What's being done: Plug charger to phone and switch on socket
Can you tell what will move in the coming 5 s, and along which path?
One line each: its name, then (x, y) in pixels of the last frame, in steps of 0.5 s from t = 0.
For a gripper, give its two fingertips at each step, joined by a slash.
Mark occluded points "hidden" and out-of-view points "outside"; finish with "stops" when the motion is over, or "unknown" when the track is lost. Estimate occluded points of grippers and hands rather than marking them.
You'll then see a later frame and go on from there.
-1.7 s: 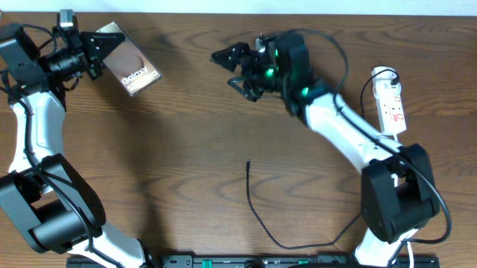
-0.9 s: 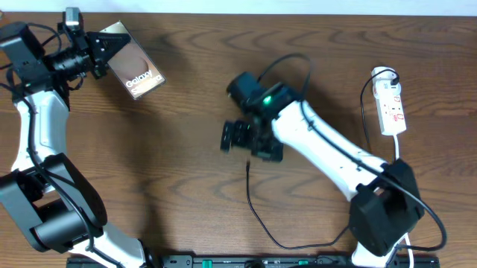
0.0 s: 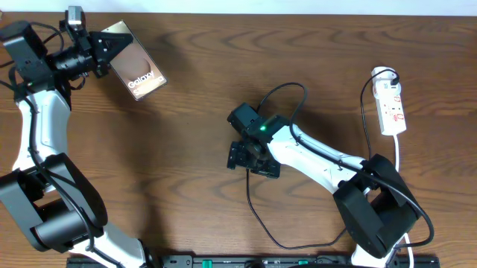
Galaxy phone: (134, 60) (134, 60) (134, 60) (134, 60) (134, 60) (134, 60) (134, 60) (134, 60) (134, 61) (140, 62) (155, 63)
black charger cable: (348, 227) (348, 228) (347, 228) (347, 229) (347, 229) (347, 230) (347, 234) (347, 235) (326, 214) (310, 195) (310, 192)
robot's left gripper: (132, 39)/(132, 38) (132, 39)/(132, 38) (132, 39)/(132, 38) (132, 39)/(132, 38) (132, 39)/(132, 38) (132, 39)/(132, 38) (132, 39)/(132, 38) (132, 39)/(132, 38) (132, 39)/(132, 38) (140, 40)/(139, 40) (154, 42)/(154, 41)
robot's right gripper: (233, 165)/(262, 172) (235, 170)/(261, 175) (243, 172)/(252, 174) (245, 171)/(251, 172) (246, 171)/(250, 171) (249, 174)/(249, 174) (254, 182)/(254, 182) (253, 182)/(253, 182) (216, 160)/(216, 160) (182, 146)/(182, 146) (192, 127)/(192, 127)

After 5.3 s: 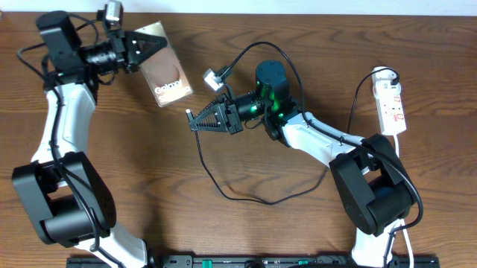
Galaxy phone: (163, 64) (166, 65) (167, 65) (174, 65) (176, 65) (180, 66) stops
robot's left gripper: (167, 43)/(167, 42) (172, 44)/(172, 43) (172, 43)/(172, 43) (178, 44)/(178, 44) (181, 45)/(181, 44) (186, 46)/(186, 45) stops

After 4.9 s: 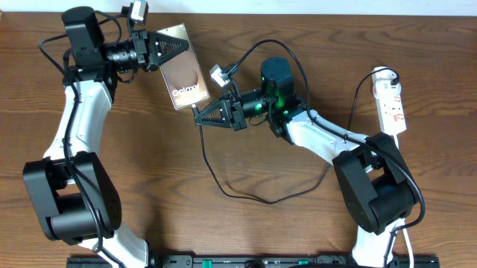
Galaxy phone: (183, 66) (183, 66) (183, 66) (182, 65) (182, 64) (182, 65) (183, 66) (155, 79) (149, 102) (151, 121) (153, 127)
black charger cable: (312, 189) (312, 189) (311, 189) (311, 188) (311, 188) (311, 188) (311, 188) (297, 184) (293, 193) (294, 200) (296, 201)
robot's left gripper: (189, 46)/(189, 46) (189, 46)/(189, 46) (189, 46)/(189, 46) (189, 45)/(189, 45) (188, 43)/(188, 43) (188, 44)/(188, 44) (190, 46)/(190, 46) (144, 48)/(144, 48) (145, 90)/(146, 89) (146, 113)/(146, 112) (143, 117)/(145, 116)
robot's right gripper: (196, 119)/(196, 119) (196, 119)/(196, 119) (196, 118)/(196, 118) (195, 116)/(195, 116) (198, 111)/(198, 111) (199, 107)/(199, 106) (201, 101)/(205, 93) (210, 95)/(215, 91) (217, 90)/(223, 88) stops

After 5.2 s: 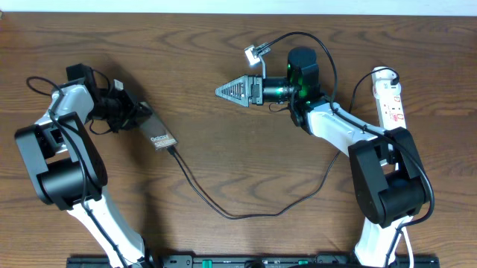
Galaxy phone: (155, 127) (163, 122) stops
robot's left gripper: (144, 118)/(149, 112) (143, 121)/(156, 106) (138, 129)/(156, 110) (118, 85)/(146, 73) (118, 84)/(147, 72) (117, 84)/(146, 72) (118, 85)/(147, 73) (118, 86)/(147, 74) stops
robot's right gripper: (217, 91)/(224, 90) (217, 91)/(224, 90) (217, 93)/(224, 92) (232, 110)/(254, 122) (341, 37)/(369, 52) (438, 55)/(454, 77) (413, 63)/(428, 83) (388, 85)/(410, 98) (387, 82)/(411, 92) (375, 86)/(398, 95) (374, 87)/(398, 98)

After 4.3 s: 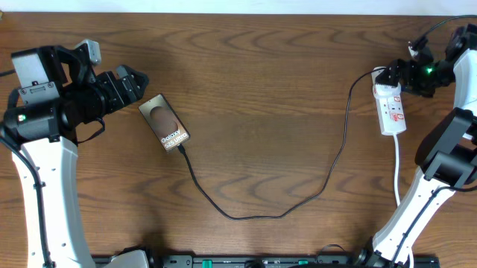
robot's left gripper: (119, 89)/(148, 77) (119, 89)/(148, 77) (119, 89)/(148, 77) (119, 89)/(148, 77) (119, 89)/(148, 77) (119, 90)/(148, 77) (120, 93)/(149, 80) (120, 93)/(149, 80) (117, 104)/(147, 90) (107, 98)/(146, 98) (118, 134)/(157, 141)
robot's right gripper: (377, 81)/(402, 89) (375, 87)/(398, 97) (374, 85)/(397, 98) (374, 84)/(395, 97) (375, 83)/(396, 100) (409, 83)/(435, 104) (440, 70)/(475, 94) stops

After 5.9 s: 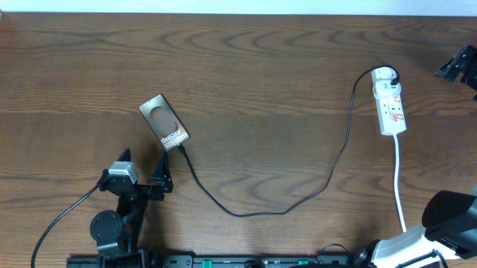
robot's left gripper: (130, 152)/(164, 155) (118, 156)/(151, 151) (125, 155)/(158, 152) stops
robot's right gripper: (440, 70)/(476, 95) (440, 70)/(476, 95) (440, 70)/(476, 95) (440, 70)/(476, 95) (440, 70)/(476, 95) (440, 70)/(476, 95) (443, 51)/outside (365, 67)/(414, 57) (344, 138)/(389, 129) (353, 153)/(396, 151) (355, 152)/(399, 152)

